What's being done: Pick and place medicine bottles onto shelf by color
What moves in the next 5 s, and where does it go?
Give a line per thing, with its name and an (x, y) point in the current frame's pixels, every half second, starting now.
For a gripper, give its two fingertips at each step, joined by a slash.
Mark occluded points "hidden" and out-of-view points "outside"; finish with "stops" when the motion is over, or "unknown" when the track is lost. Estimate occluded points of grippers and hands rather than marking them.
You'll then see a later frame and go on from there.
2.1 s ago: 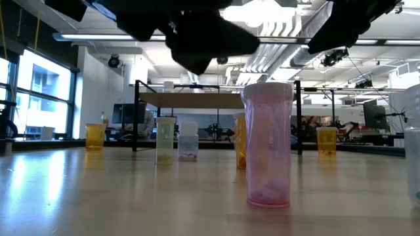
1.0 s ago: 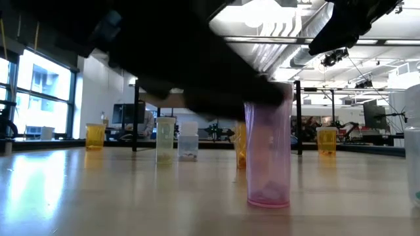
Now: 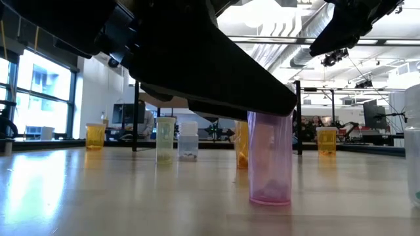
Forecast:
pink pill bottle: (270, 144) (290, 85) (253, 12) (214, 32) (199, 61) (198, 80) (196, 88) stops
robot's left gripper: (294, 119)/(294, 110) (309, 58)/(312, 39) outside (212, 26)/(216, 23) (200, 66)/(205, 65) (197, 82)/(203, 81) (197, 87)/(202, 86) (195, 87)/(202, 86) (194, 86)/(204, 85) (197, 74)/(209, 71) (205, 29)/(214, 21)
robot's right gripper: (310, 51)/(311, 56) (312, 51)/(312, 57) (313, 57)/(313, 63) (309, 71)/(311, 76) (306, 81)/(309, 86) (307, 82)/(310, 87) (308, 82)/(310, 87) stops

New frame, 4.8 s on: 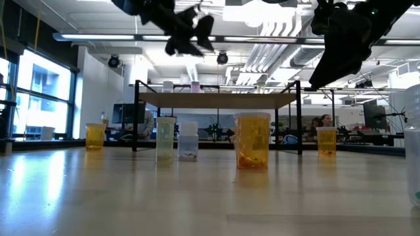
robot's left gripper: (203, 53)/(213, 49) (204, 19)/(210, 10) (213, 32)/(216, 19) (211, 20)/(213, 4) (211, 20)/(213, 3) (211, 21)/(213, 3) (209, 26)/(212, 8) (210, 23)/(213, 5) (210, 22)/(213, 5) (210, 23)/(213, 5) (209, 26)/(212, 10)
robot's right gripper: (310, 84)/(312, 89) (310, 84)/(312, 89) (312, 84)/(314, 89) (324, 63)/(317, 74) (317, 49)/(309, 62) (303, 34)/(288, 55) (287, 60)/(265, 74) (263, 97)/(249, 102) (253, 119)/(242, 121) (248, 121)/(240, 124) (248, 120)/(241, 122)

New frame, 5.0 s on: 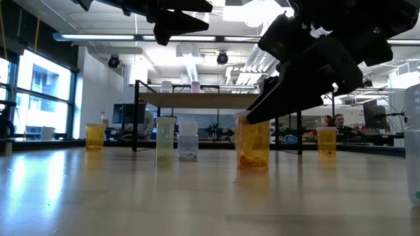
orange pill bottle: (253, 139) (244, 81) (237, 44) (233, 49) (232, 70) (230, 87) stops
robot's left gripper: (209, 26)/(212, 10) (205, 22)/(209, 6) (204, 25)/(207, 10) (203, 30)/(206, 15) (203, 31)/(205, 16) (203, 31)/(205, 16) (203, 31)/(205, 16) (203, 30)/(205, 17) (202, 32)/(205, 18) (192, 52)/(195, 39) (169, 74)/(169, 63)
robot's right gripper: (248, 120)/(241, 122) (243, 58)/(238, 68) (229, 25)/(234, 33) (222, 48)/(229, 53) (221, 81)/(228, 84) (223, 83)/(230, 84) (222, 75)/(232, 77) (241, 69)/(248, 73) (275, 59)/(278, 68) (288, 65)/(286, 79) (285, 60)/(281, 74)

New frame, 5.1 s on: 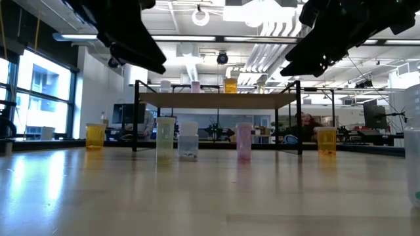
pale green pill bottle: (165, 140) (165, 140) (165, 140) (165, 140) (165, 140) (166, 140) (167, 140) (168, 140) (217, 99) (235, 88) (239, 84)
robot's left gripper: (164, 72)/(165, 63) (137, 80)/(136, 73) (134, 116)/(136, 116) (147, 145)/(154, 149) (156, 150)/(163, 153) (165, 148)/(174, 148) (168, 148)/(173, 148) (170, 150)/(173, 149) (221, 110)/(223, 108) (237, 97)/(240, 96) (240, 93)/(244, 91)
robot's right gripper: (286, 60)/(281, 75) (286, 60)/(281, 75) (285, 59)/(280, 74) (285, 59)/(280, 74) (285, 59)/(280, 74) (285, 59)/(280, 74) (285, 59)/(280, 74) (285, 59)/(280, 74) (284, 20)/(272, 45) (261, 32)/(248, 52) (237, 57)/(227, 71)

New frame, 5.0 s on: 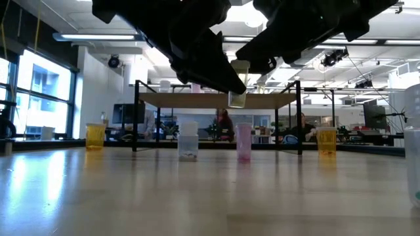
pale green pill bottle: (239, 84) (239, 84) (239, 83) (240, 81) (247, 73) (260, 59) (274, 45) (268, 68) (263, 84) (263, 87) (263, 88)
robot's left gripper: (240, 93)/(244, 91) (240, 93)/(243, 91) (240, 93)/(244, 92) (241, 91)/(246, 89) (230, 70)/(238, 64) (221, 33)/(227, 24) (219, 31)/(226, 22) (219, 31)/(225, 23) (219, 31)/(225, 22) (219, 32)/(225, 23) (218, 34)/(224, 26)
robot's right gripper: (237, 57)/(227, 71) (237, 64)/(230, 73) (235, 66)/(231, 72) (235, 66)/(231, 71) (243, 53)/(241, 58) (261, 9)/(264, 12) (274, 27)/(279, 30) (261, 64)/(265, 66) (257, 81)/(262, 83) stops

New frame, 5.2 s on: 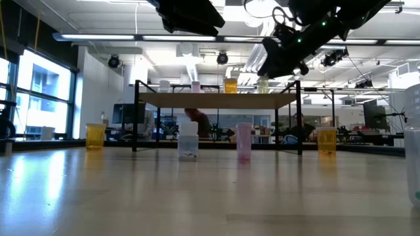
clear bottle with white cap: (188, 142) (188, 142) (188, 142) (188, 142) (188, 142) (188, 142) (189, 141) (190, 141) (192, 141) (192, 116) (185, 51)
robot's left gripper: (218, 34)/(224, 26) (212, 42)/(217, 36) (200, 56)/(205, 50) (164, 91)/(168, 89) (160, 110)/(166, 110) (179, 132)/(188, 136) (191, 125)/(202, 127) (195, 126)/(202, 127) (197, 125)/(203, 125) (197, 102)/(203, 101) (186, 42)/(192, 38)
robot's right gripper: (258, 76)/(264, 79) (269, 60)/(274, 65) (296, 72)/(296, 81) (299, 74)/(298, 83) stops

